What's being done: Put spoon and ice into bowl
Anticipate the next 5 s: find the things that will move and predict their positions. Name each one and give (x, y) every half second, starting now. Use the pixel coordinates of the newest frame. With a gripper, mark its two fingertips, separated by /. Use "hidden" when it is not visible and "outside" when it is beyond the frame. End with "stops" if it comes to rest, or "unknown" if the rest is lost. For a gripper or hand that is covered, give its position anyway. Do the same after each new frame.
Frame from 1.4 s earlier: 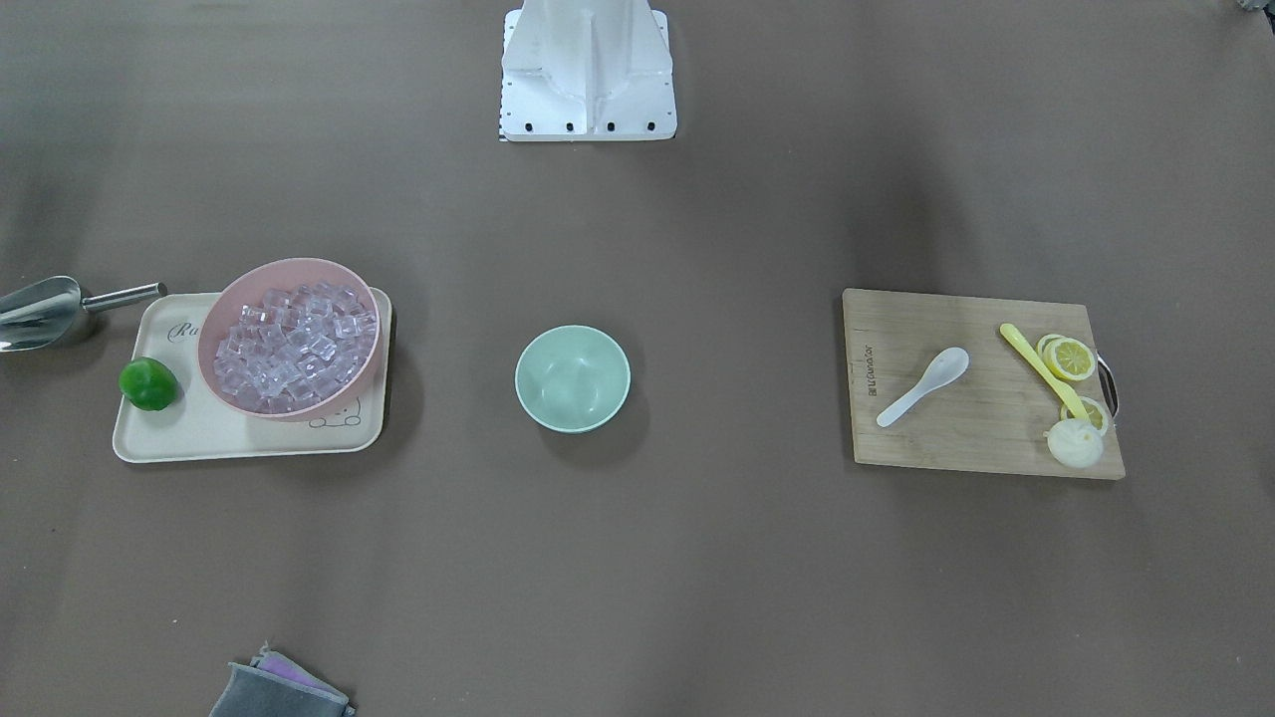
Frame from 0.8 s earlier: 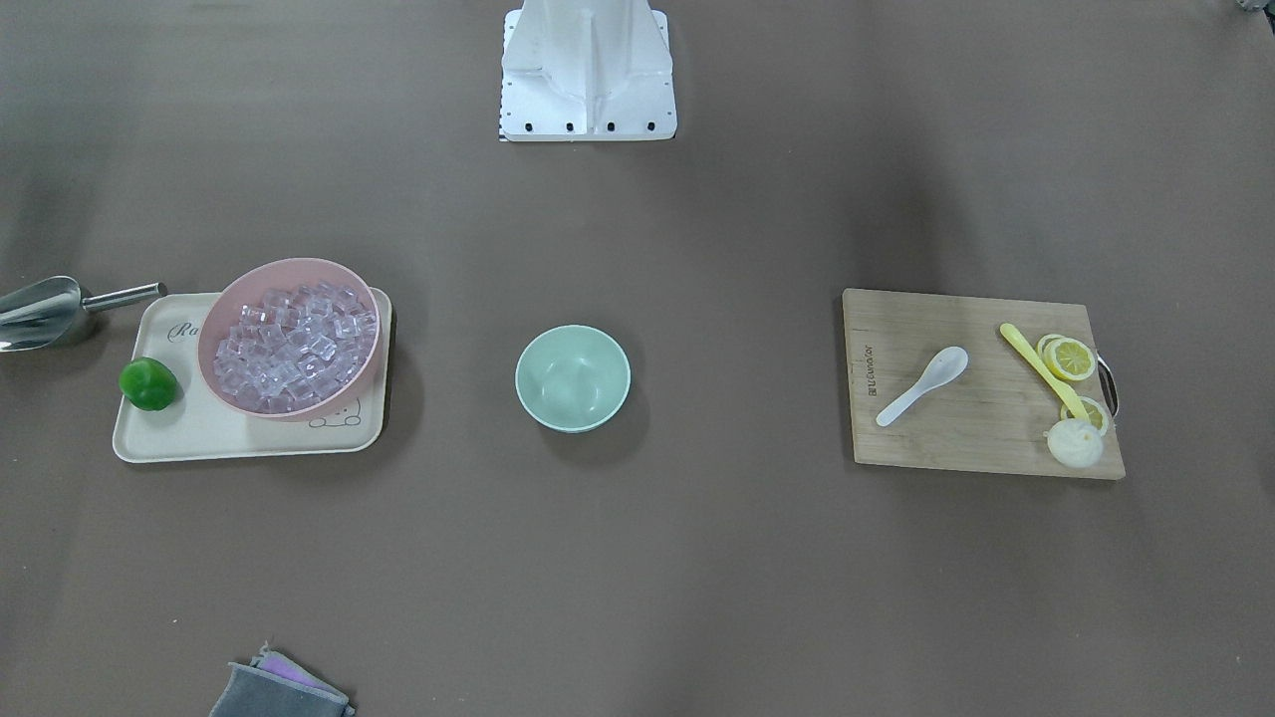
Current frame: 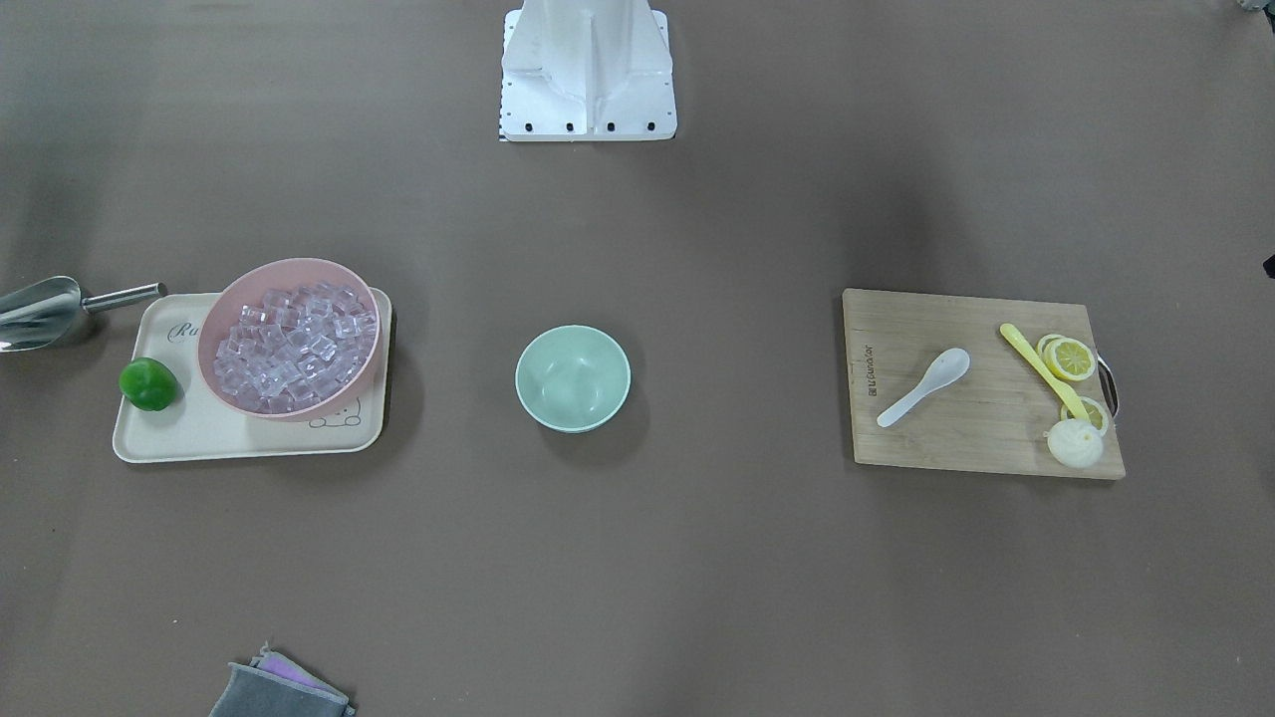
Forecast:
white ceramic spoon: (924, 384) (924, 384) (924, 384) (924, 384) (924, 384) (915, 386) (864, 389) (715, 381) (627, 391) (546, 401) (545, 413)
robot's left gripper: outside/(1266, 276) (1224, 351)/(1149, 313) (1064, 381)/(998, 332) (964, 412)/(908, 368) (933, 411)/(887, 373) (914, 406)/(895, 391) (855, 411)/(845, 403) (709, 396)/(698, 389) (588, 396)/(577, 389) (538, 415)/(527, 408) (522, 429)/(511, 422)
robot's right gripper: outside outside (100, 306)/(10, 346) (269, 314)/(191, 359) (316, 310)/(242, 353) (325, 314)/(252, 356) (327, 315)/(254, 357) (307, 322)/(241, 358) (291, 327)/(233, 357) (290, 330)/(245, 353) (294, 326)/(253, 347)

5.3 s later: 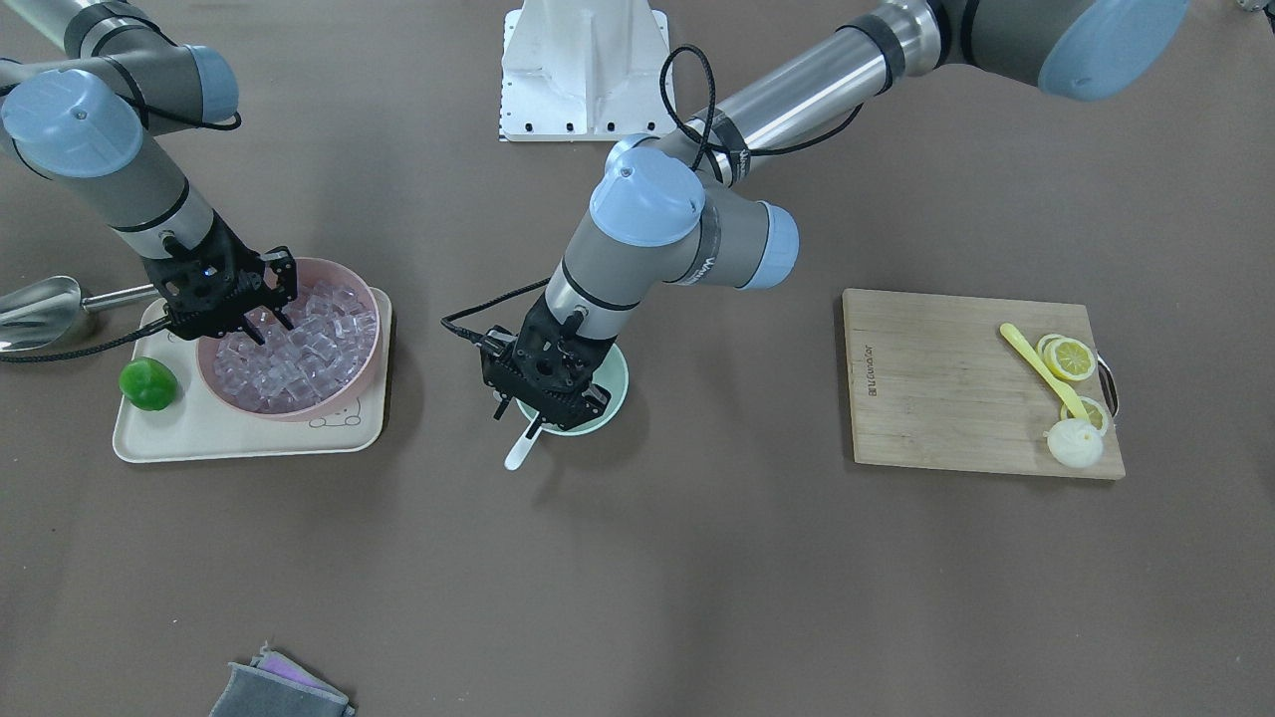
white ceramic spoon: (544, 420) (557, 406) stops
clear ice cube: (273, 331) (263, 328) (323, 336) (429, 353) (535, 369) (584, 376) stops
robot's left gripper: (519, 433)/(501, 423) (538, 437)/(466, 396) (665, 439)/(593, 394) (948, 447)/(880, 395) (1015, 442)/(948, 391) (1063, 433)/(995, 385) (1193, 398)/(1126, 353) outside/(1267, 318) outside outside outside
robot's right gripper: (289, 329)/(263, 343) (282, 328)/(264, 338) (314, 325)/(295, 336) (522, 335)/(504, 343) (589, 343)/(557, 355) (461, 329)/(383, 362) (72, 351)/outside outside outside outside outside

